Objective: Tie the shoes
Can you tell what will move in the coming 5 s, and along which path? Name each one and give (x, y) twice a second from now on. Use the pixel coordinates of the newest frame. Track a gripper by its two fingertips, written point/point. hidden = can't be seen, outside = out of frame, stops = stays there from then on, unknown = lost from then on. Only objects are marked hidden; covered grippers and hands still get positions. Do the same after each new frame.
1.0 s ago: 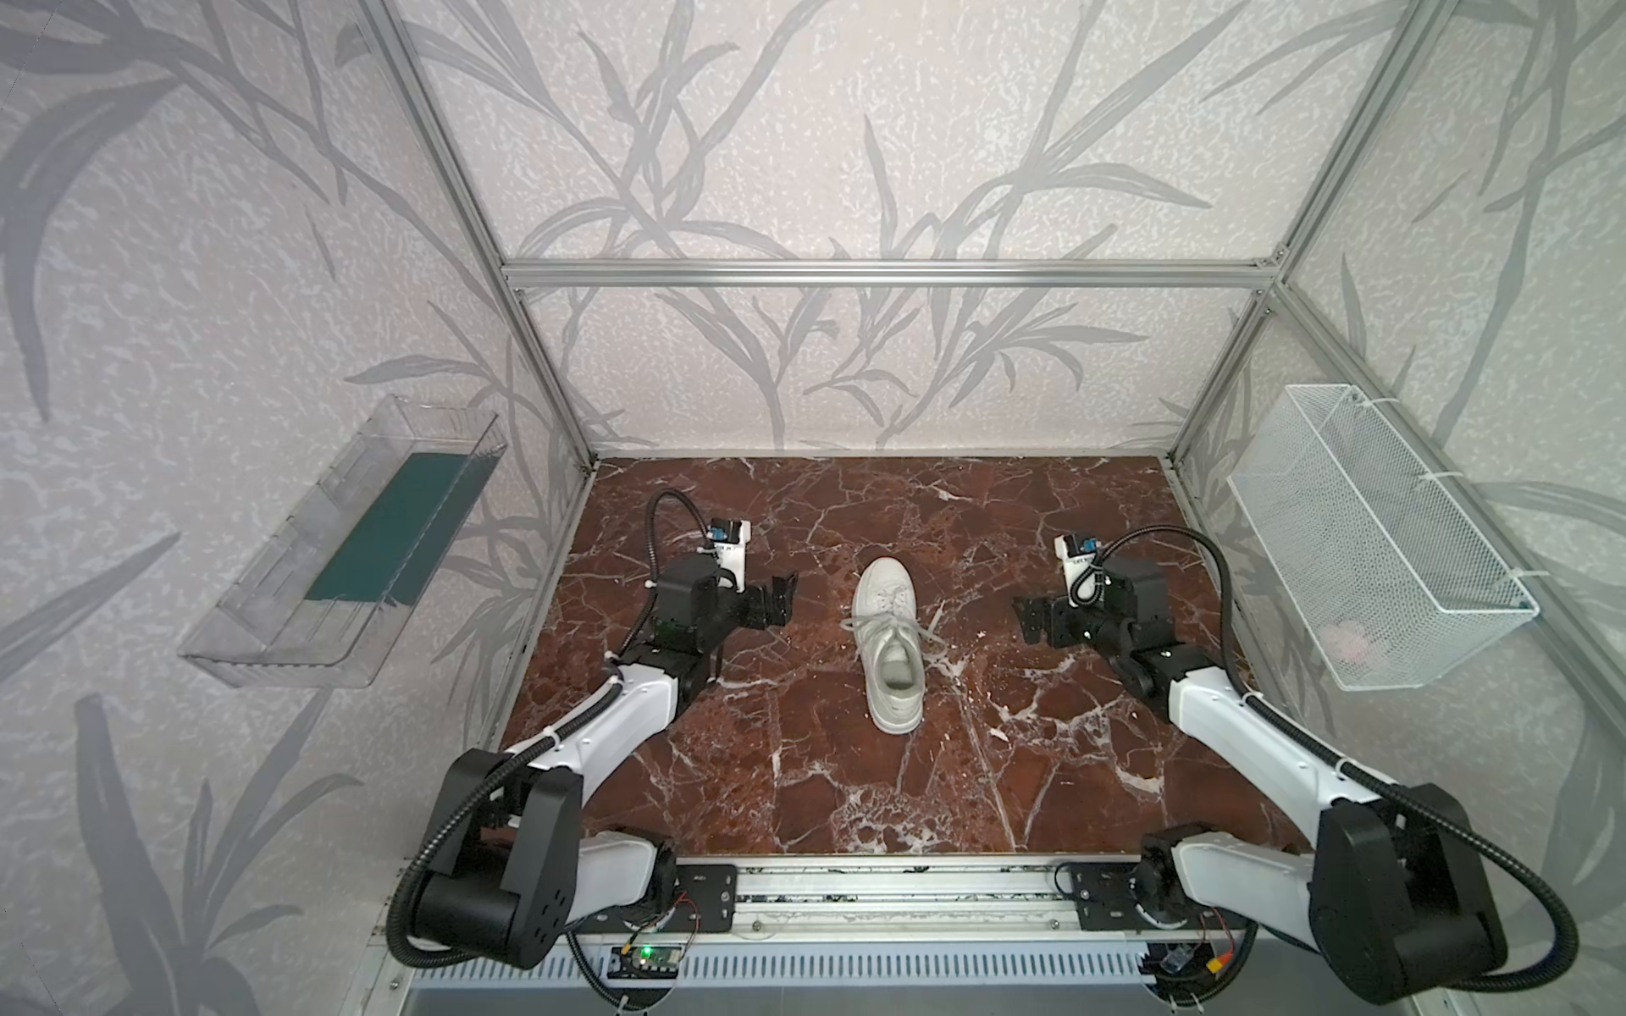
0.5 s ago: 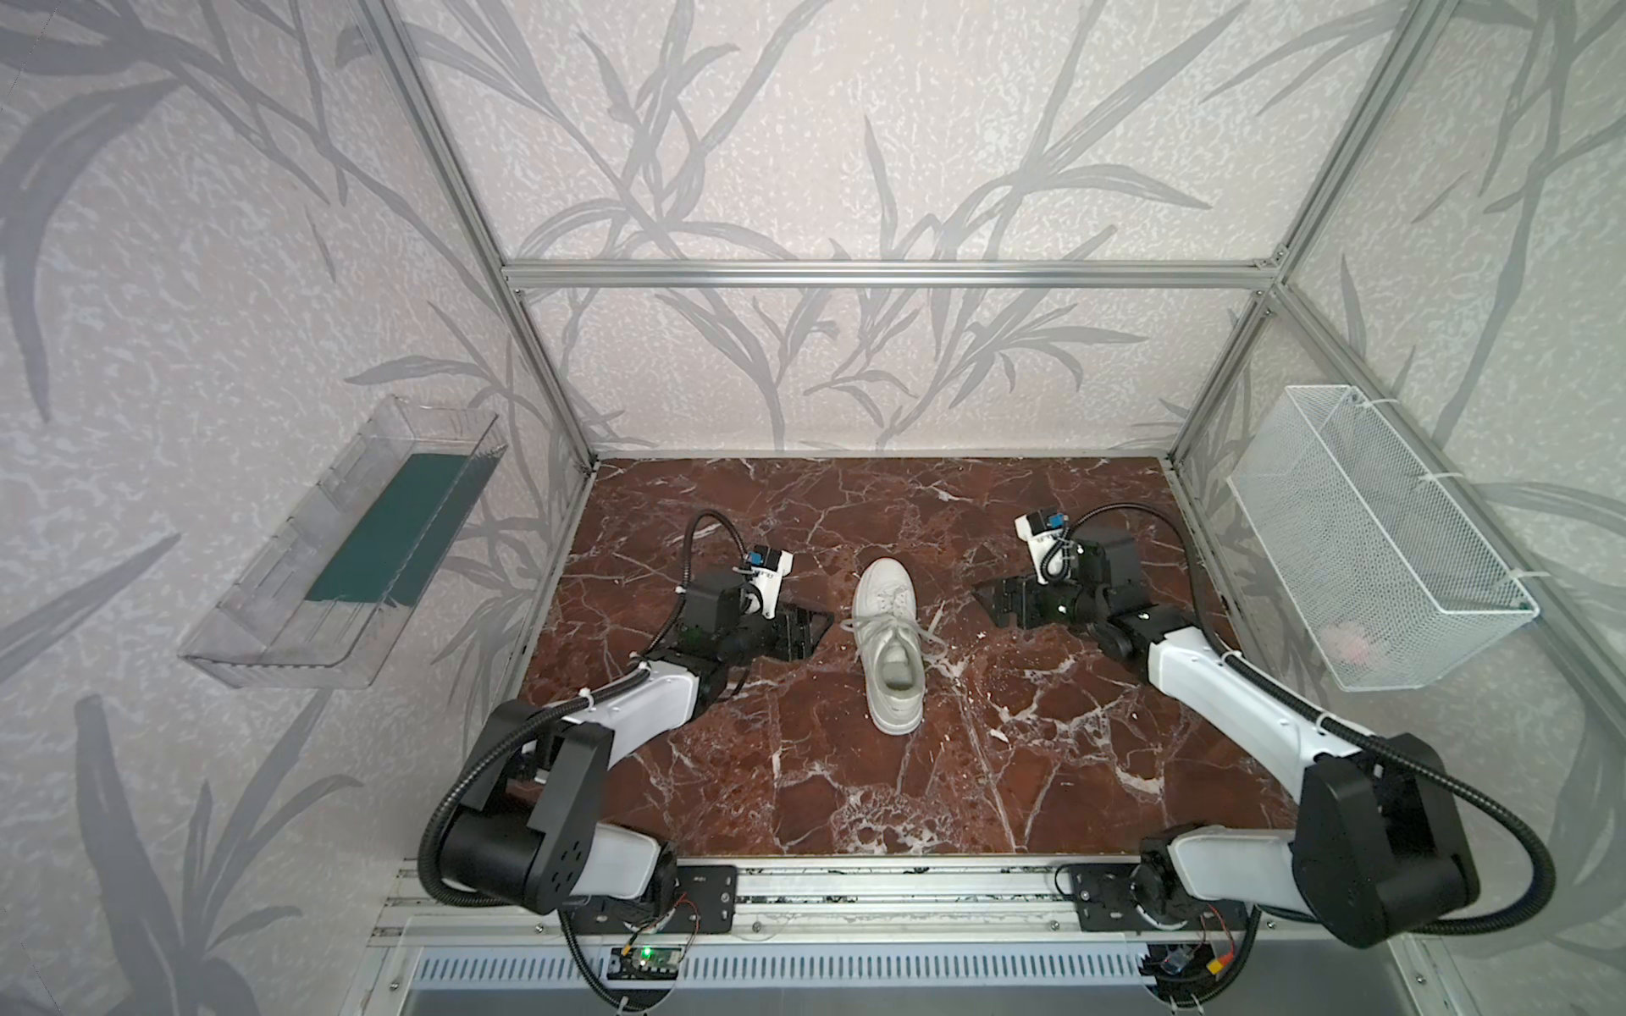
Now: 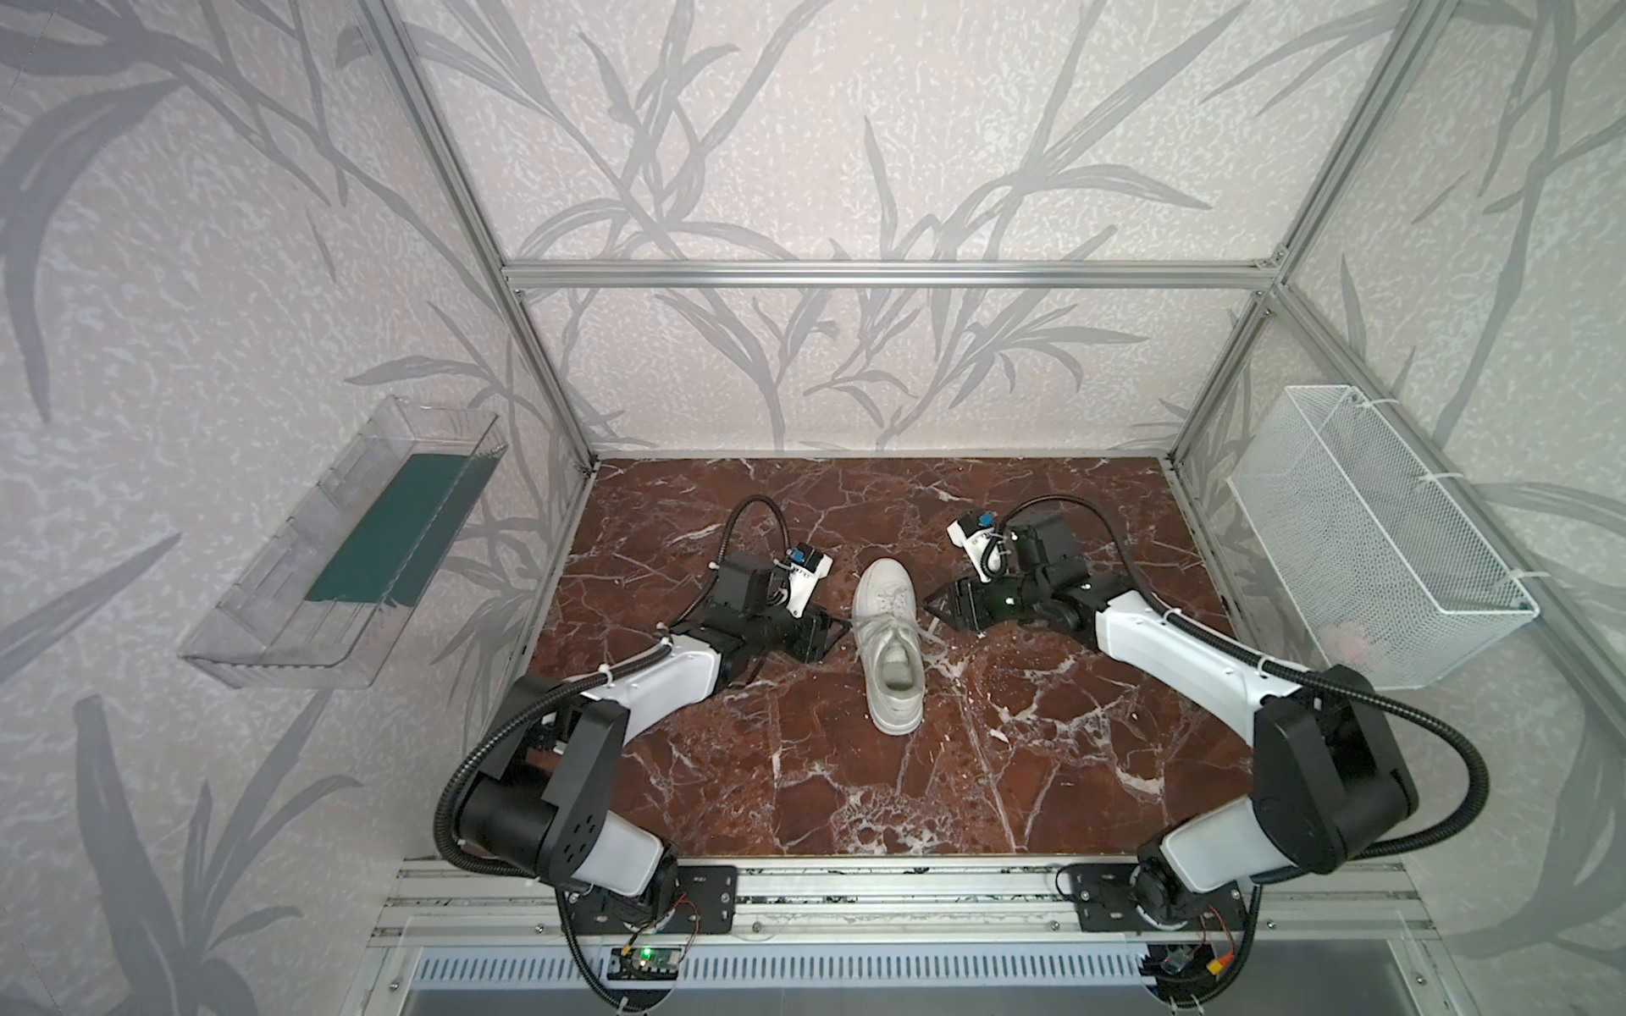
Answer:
robot's left gripper: (828, 613)/(850, 626) (848, 592)/(861, 610) (851, 617)/(859, 634) (861, 608)/(867, 624) (866, 618)/(866, 619) (857, 618)/(857, 618) (847, 623)/(847, 623) (842, 626)/(842, 626) (817, 589)/(844, 635) (680, 565)/(744, 575) (640, 611)/(705, 607)
robot's right gripper: (926, 603)/(950, 595) (909, 607)/(924, 601) (889, 612)/(902, 609) (887, 617)/(898, 615) (889, 618)/(897, 617) (892, 618)/(898, 617) (892, 618)/(898, 617) (892, 618)/(899, 617) (887, 607)/(925, 601) (979, 579)/(1031, 568) (1055, 594)/(1117, 595)

